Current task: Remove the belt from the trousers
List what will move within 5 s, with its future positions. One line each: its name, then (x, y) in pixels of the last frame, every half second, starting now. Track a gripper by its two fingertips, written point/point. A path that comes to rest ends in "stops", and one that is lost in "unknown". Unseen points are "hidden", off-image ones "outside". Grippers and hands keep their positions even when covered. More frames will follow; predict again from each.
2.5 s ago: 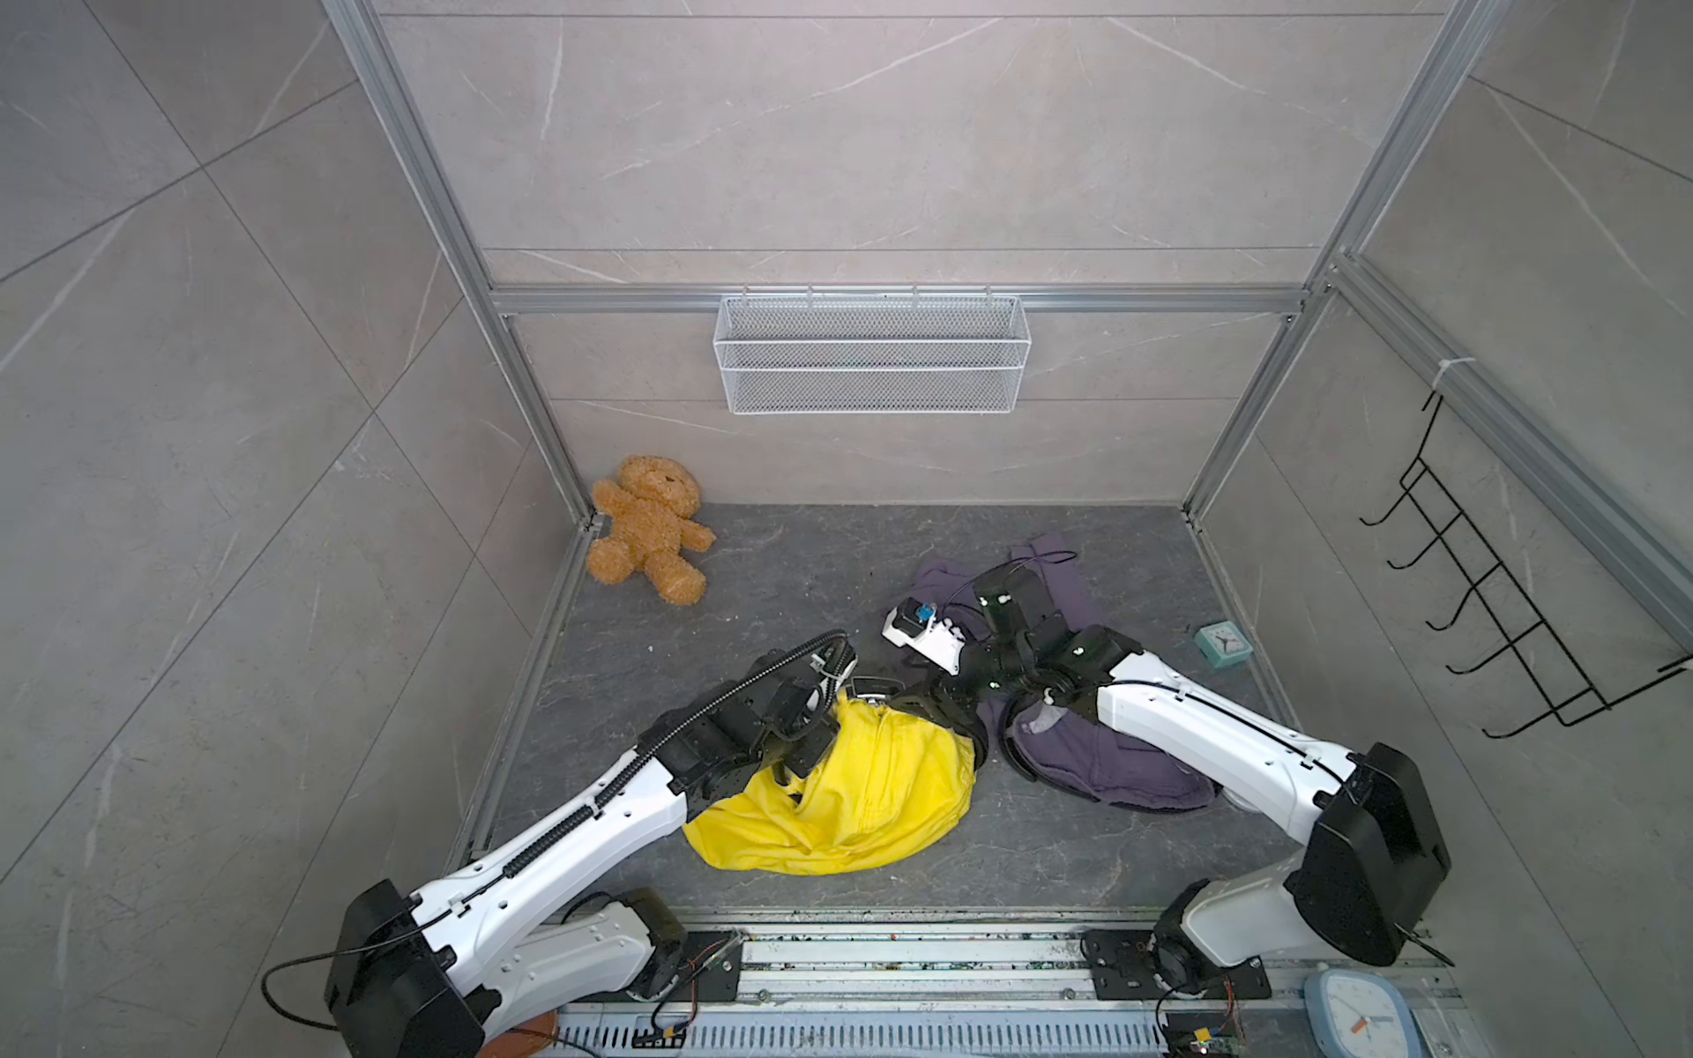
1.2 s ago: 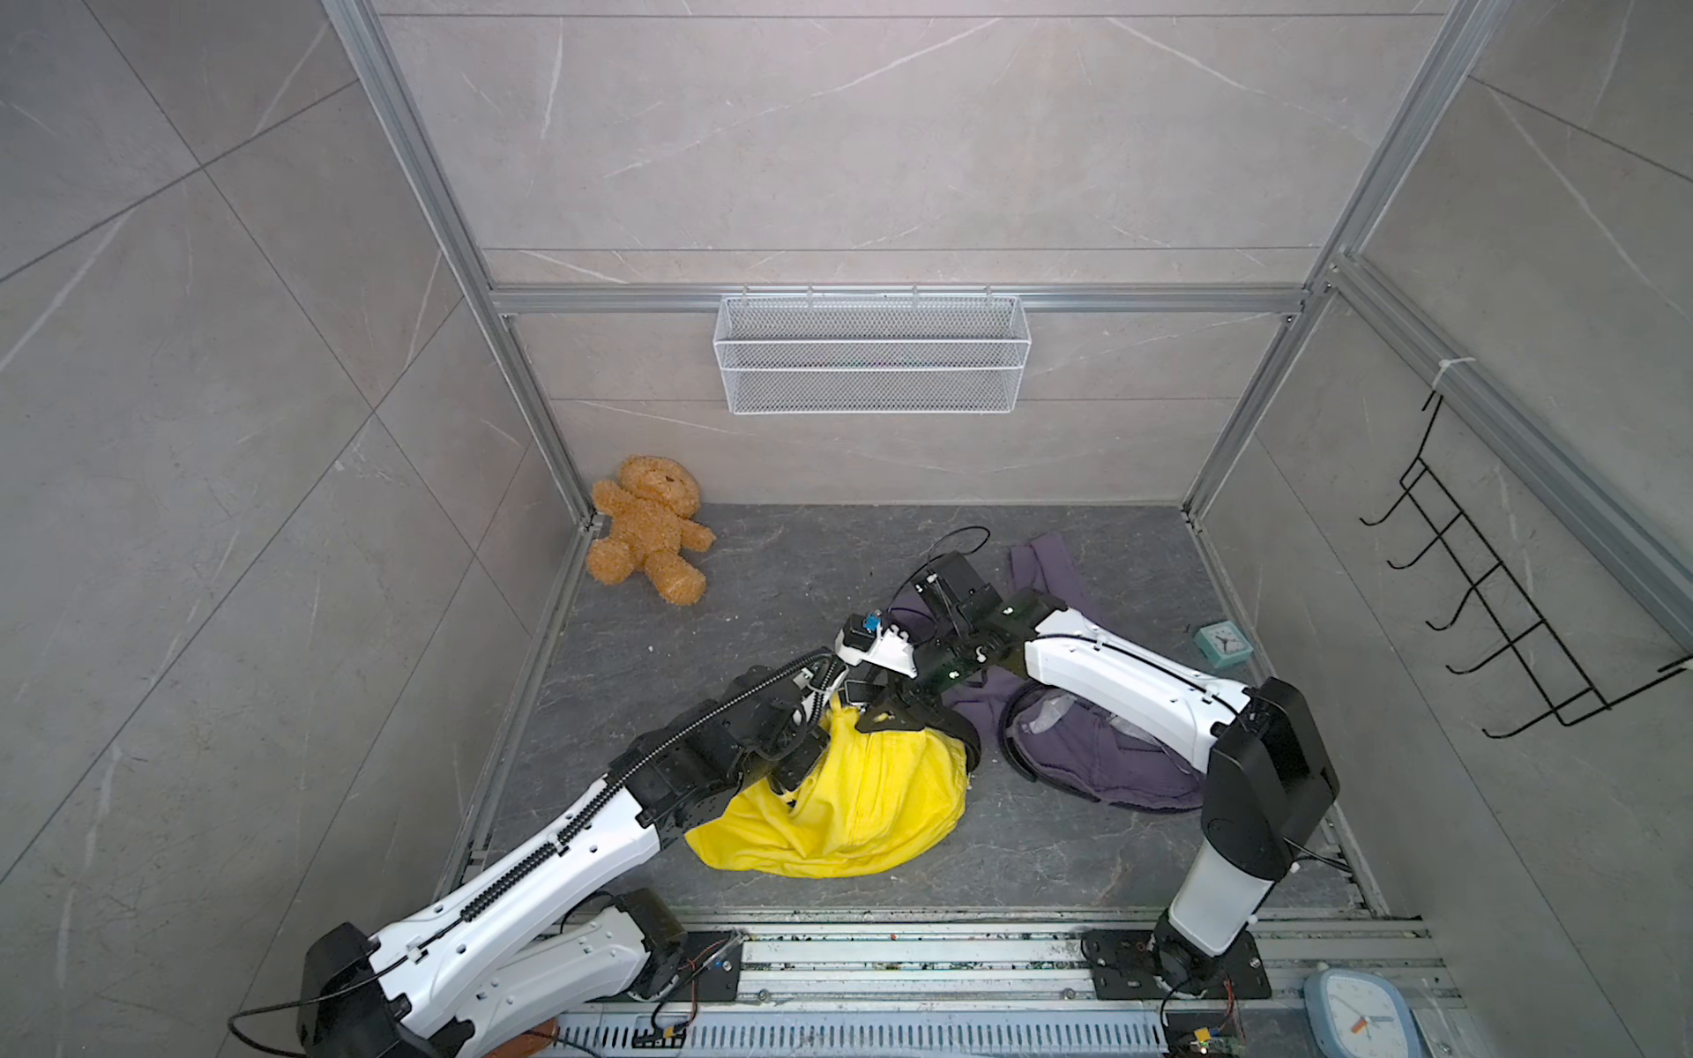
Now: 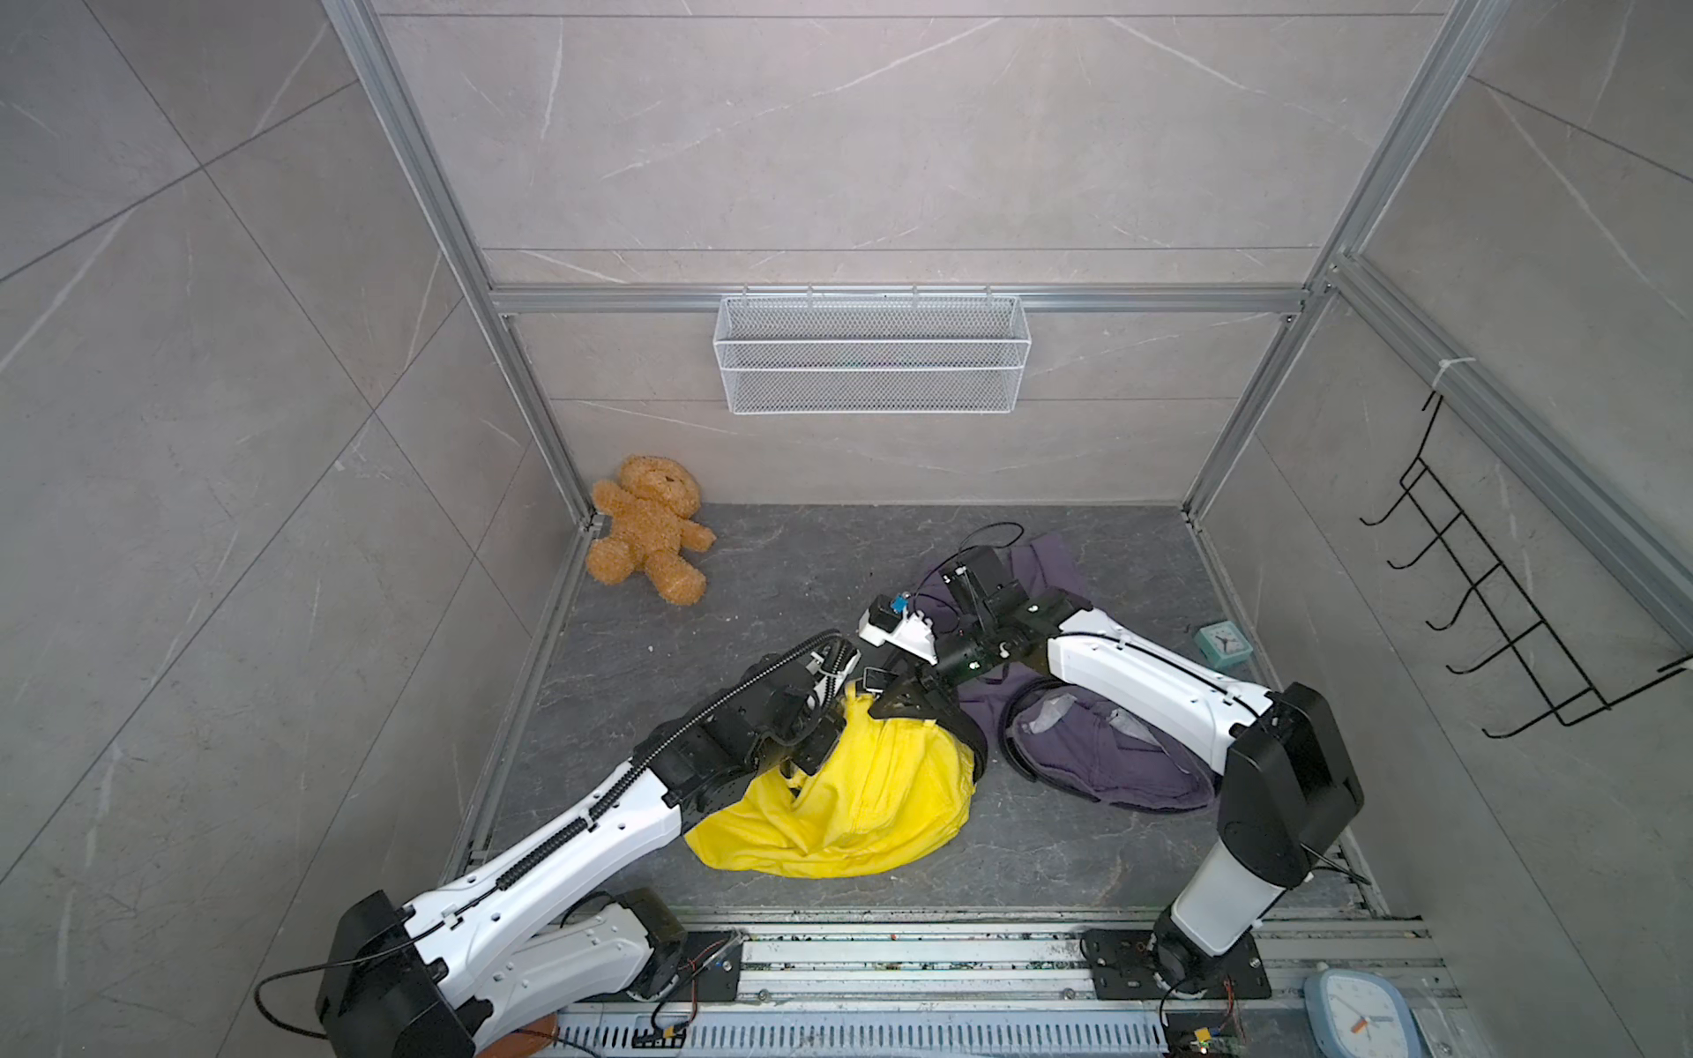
black belt: (905, 719) (908, 712) (914, 709) (916, 710) (917, 712) (915, 708) (921, 704) (921, 699) (907, 690) stops
robot's left gripper: (827, 706)/(828, 707) (844, 697)/(845, 697) (857, 687)/(858, 688) (853, 684)/(854, 684) (858, 682)/(859, 683) (848, 659)/(849, 660) (846, 668)/(847, 668) (850, 672)/(851, 672) (801, 664)/(821, 674) (809, 634)/(840, 654) (785, 626)/(821, 645)
robot's right gripper: (872, 712)/(872, 689) (884, 694)/(887, 673) (896, 679)/(899, 661) (897, 671)/(901, 654) (899, 663)/(904, 650) (908, 647)/(914, 632) (917, 652)/(922, 637) (915, 653)/(918, 638) (894, 647)/(897, 625) (883, 662)/(884, 640) (883, 670)/(884, 648)

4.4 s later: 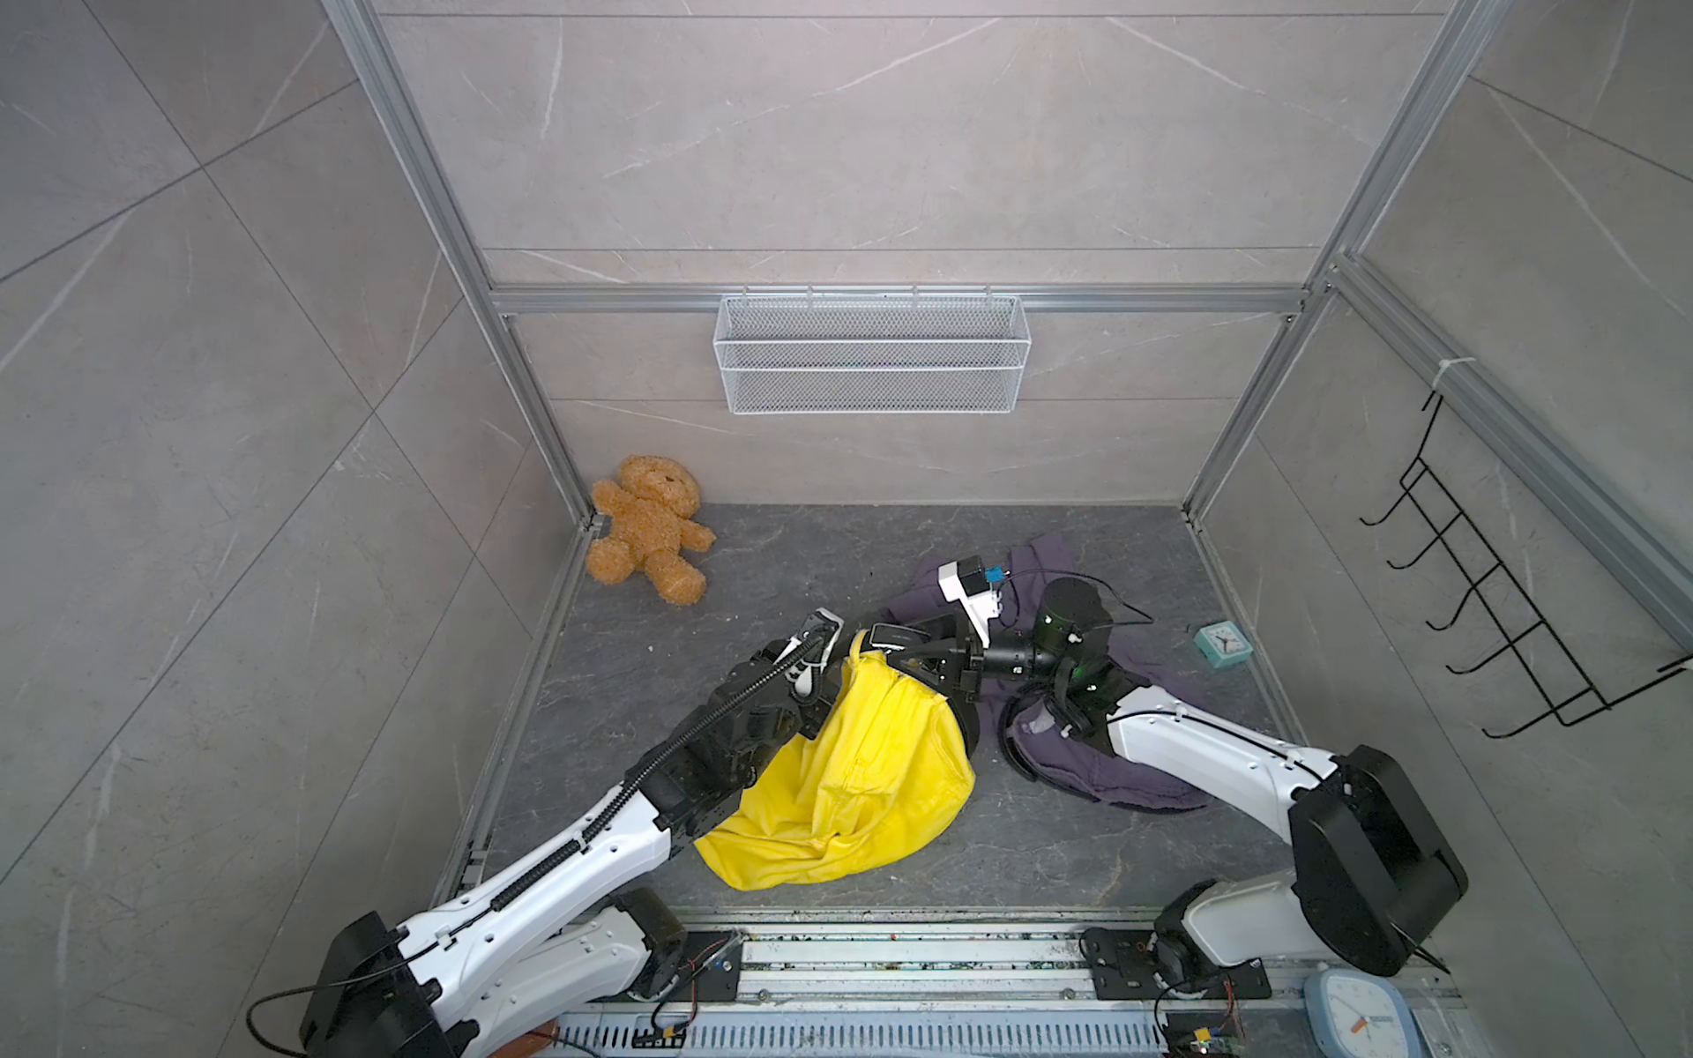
robot's left gripper: (807, 640)/(838, 659) (791, 623)/(823, 640) (804, 630)/(829, 646) (819, 658)/(820, 659) (818, 669)/(818, 669) (817, 669)/(817, 670) (814, 671)/(815, 672) (810, 673)/(810, 674) (832, 666)/(833, 667) (841, 662)/(841, 663) (847, 659)/(848, 659)
robot's right gripper: (886, 658)/(888, 636) (883, 666)/(885, 645) (874, 681)/(874, 660) (885, 691)/(898, 647) (861, 736)/(879, 663) (855, 711)/(869, 658) (850, 702)/(859, 666) (855, 693)/(863, 663) (878, 675)/(886, 650) (890, 664)/(898, 643) (900, 662)/(907, 641)

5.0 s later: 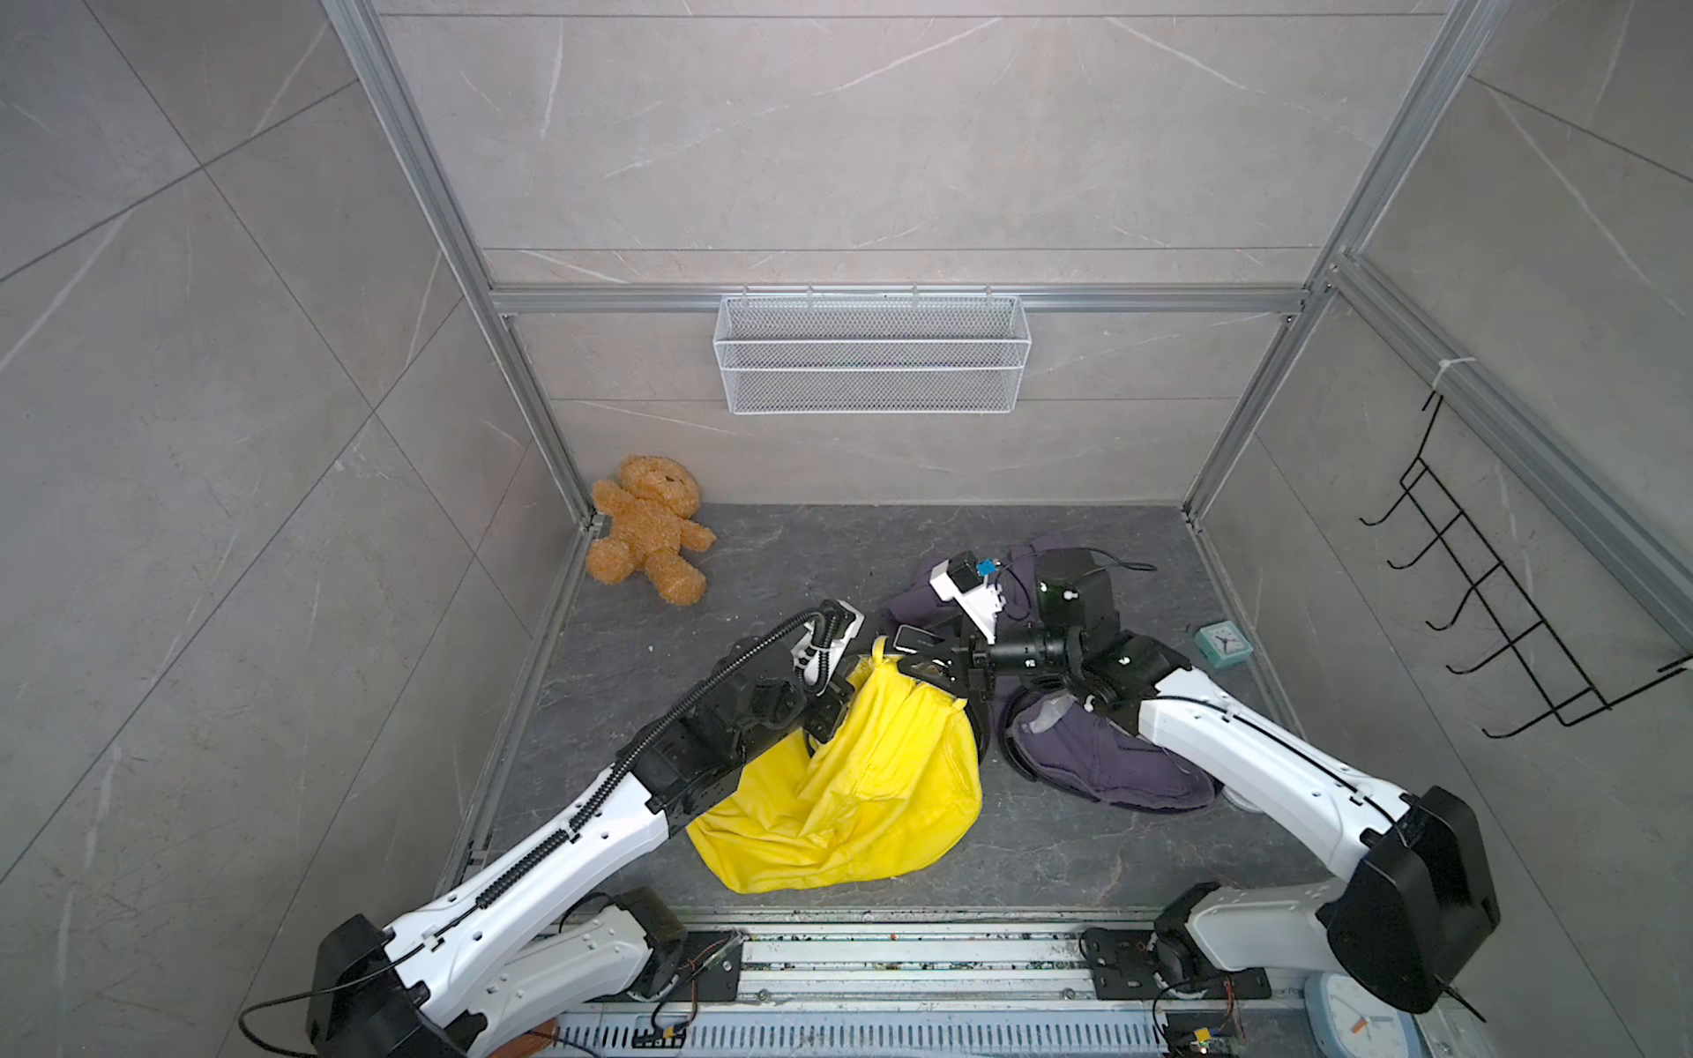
robot's left gripper: (847, 659)/(848, 659) (840, 672)/(840, 673) (842, 679)/(842, 680) (831, 683)/(831, 683) (824, 684)/(824, 685) (823, 684)/(824, 685) (825, 687)/(826, 688) (835, 686)/(836, 687) (838, 682)/(839, 683) (835, 696)/(835, 697) (833, 695)/(834, 696)
robot's right gripper: (900, 662)/(907, 641) (878, 685)/(886, 652) (861, 702)/(869, 659) (858, 698)/(864, 671) (861, 719)/(868, 680) (861, 705)/(867, 676) (868, 697)/(873, 672) (878, 686)/(884, 663) (870, 692)/(877, 652) (869, 707)/(876, 665) (869, 700)/(875, 670)

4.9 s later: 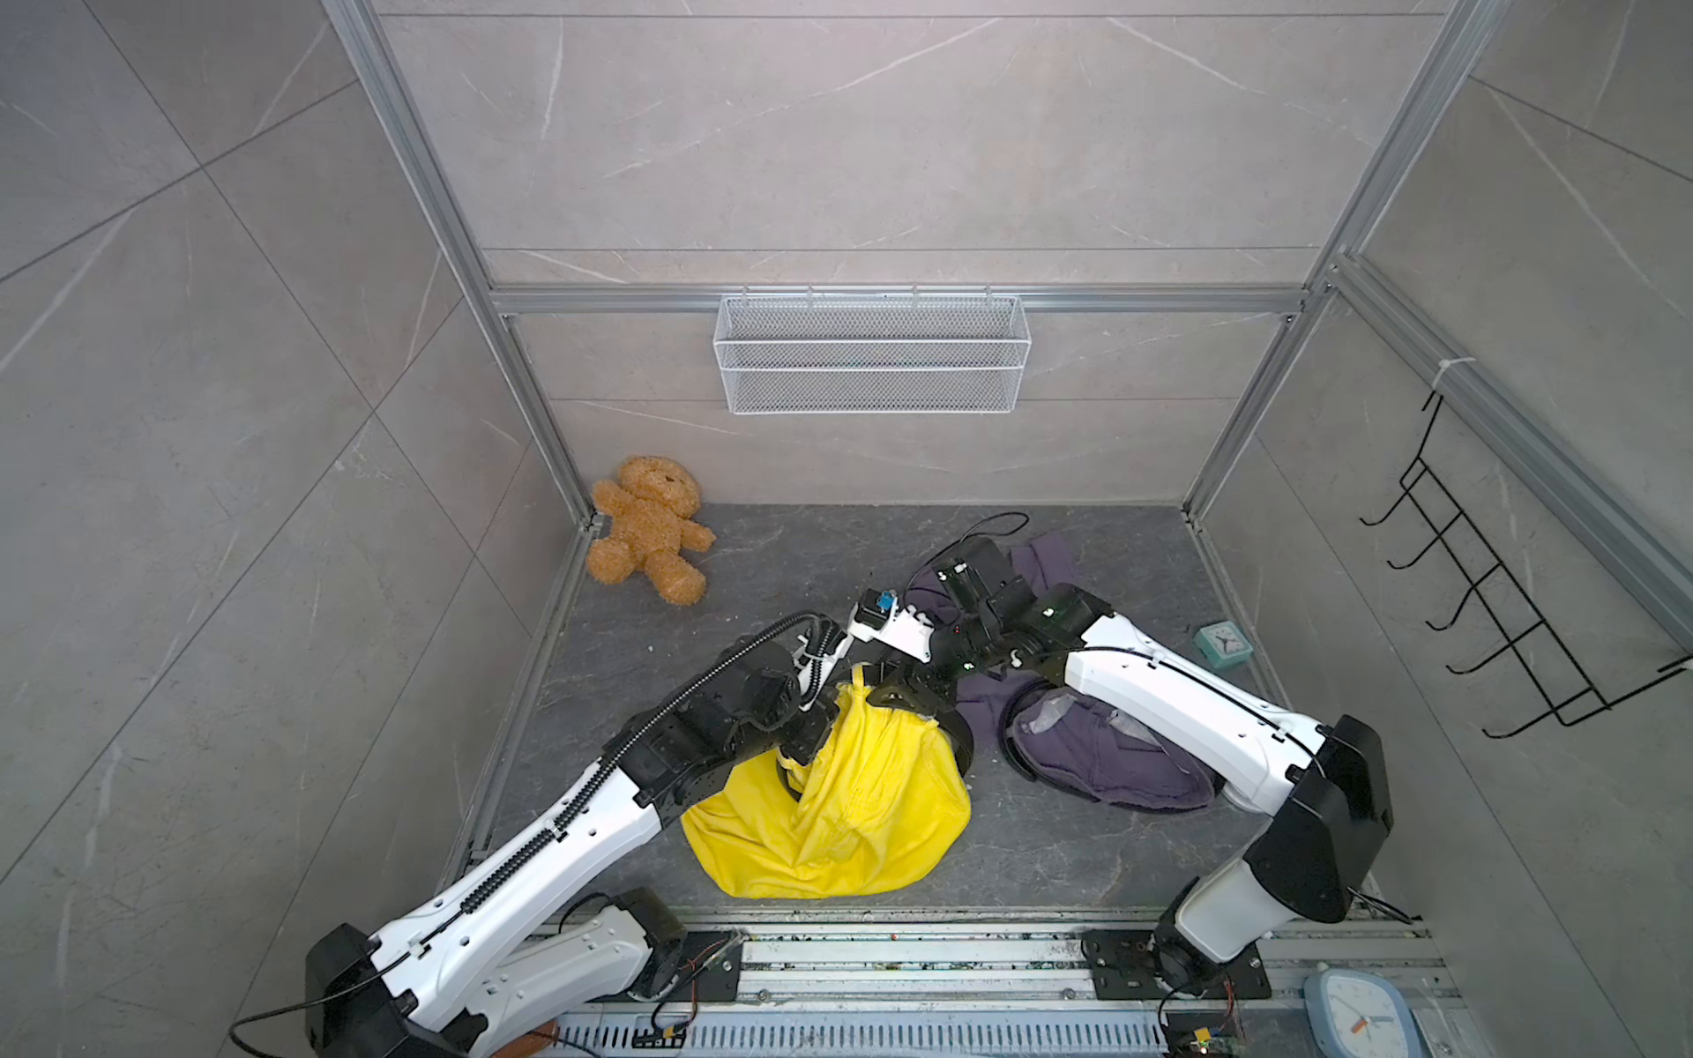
robot's left gripper: (834, 696)/(835, 696) (811, 698)/(811, 698) (804, 690)/(805, 690) (787, 682)/(788, 682) (793, 664)/(794, 664) (810, 659)/(810, 660) (807, 661)/(808, 662) (788, 683)/(788, 683) (791, 681)/(792, 682) (786, 677)/(787, 677) (789, 673)/(816, 690)
robot's right gripper: (870, 702)/(876, 668) (869, 699)/(873, 671) (885, 680)/(890, 655) (879, 680)/(882, 654) (872, 677)/(878, 653) (867, 692)/(875, 662) (864, 695)/(871, 668) (875, 672)/(881, 649) (882, 667)/(887, 647) (888, 663)/(894, 642) (885, 681)/(895, 655)

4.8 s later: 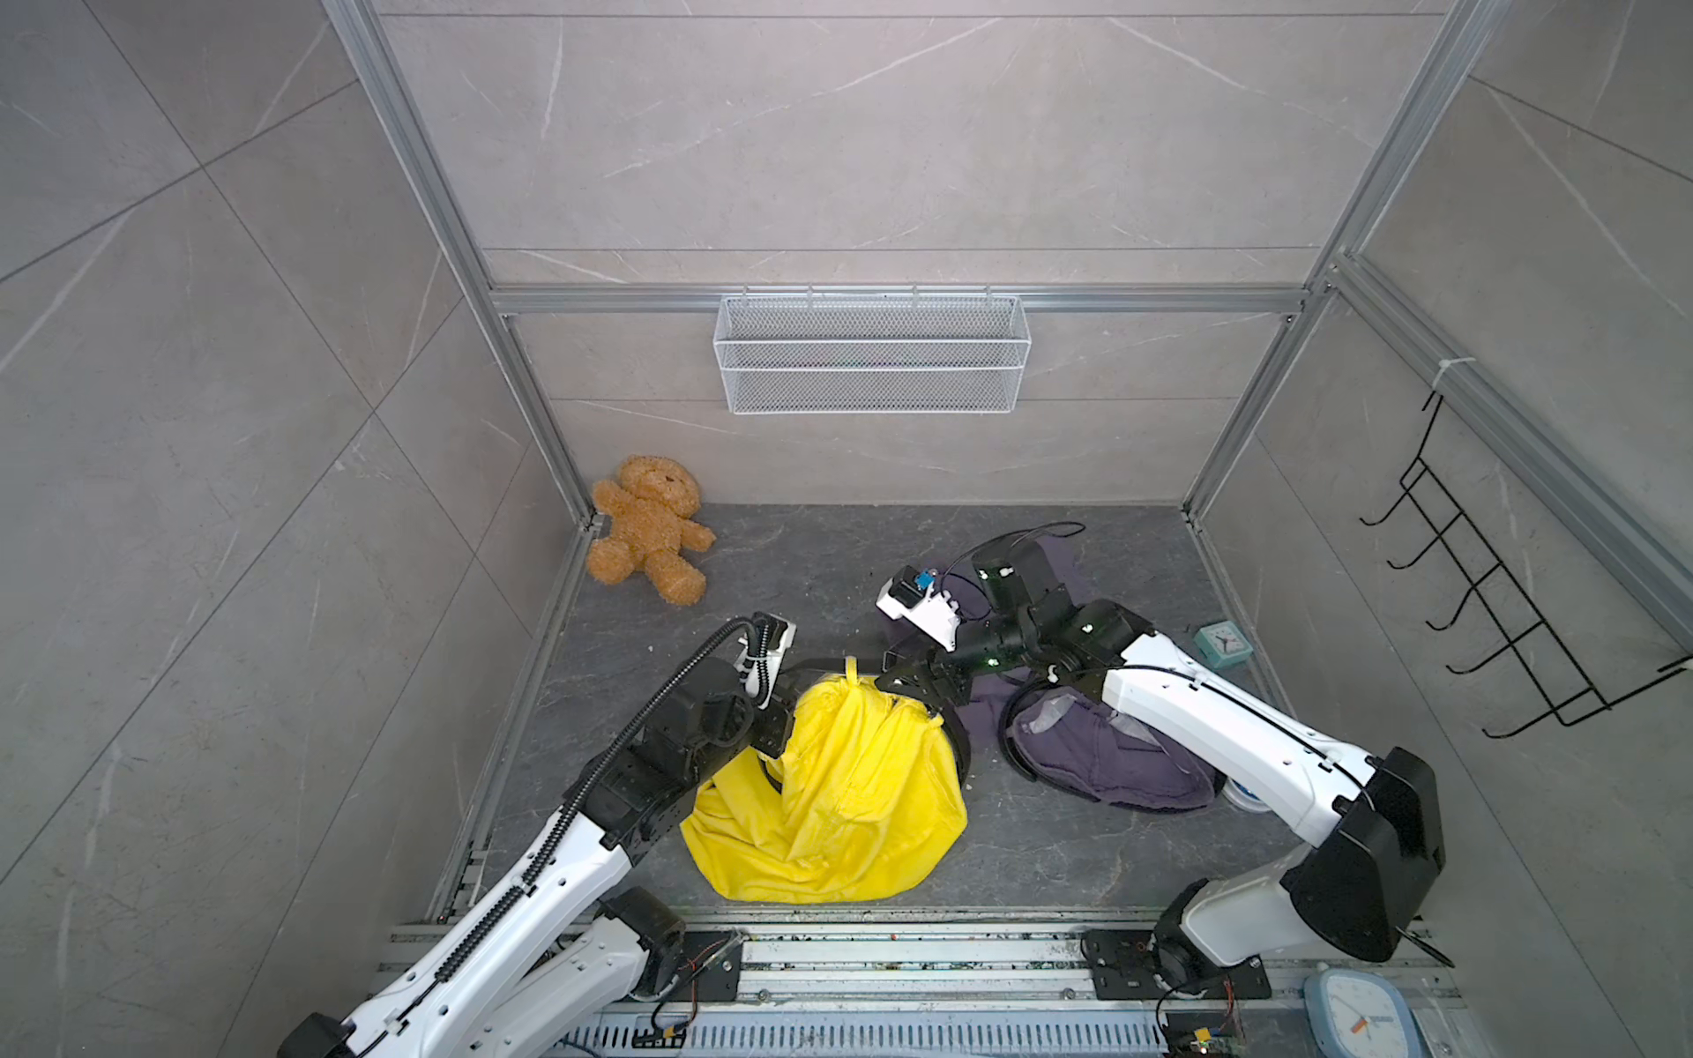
robot's left gripper: (788, 675)/(793, 677) (819, 670)/(847, 696) (829, 655)/(854, 681) (856, 669)/(856, 669) (855, 677)/(855, 677) (845, 676)/(846, 677) (840, 678)/(840, 678) stops

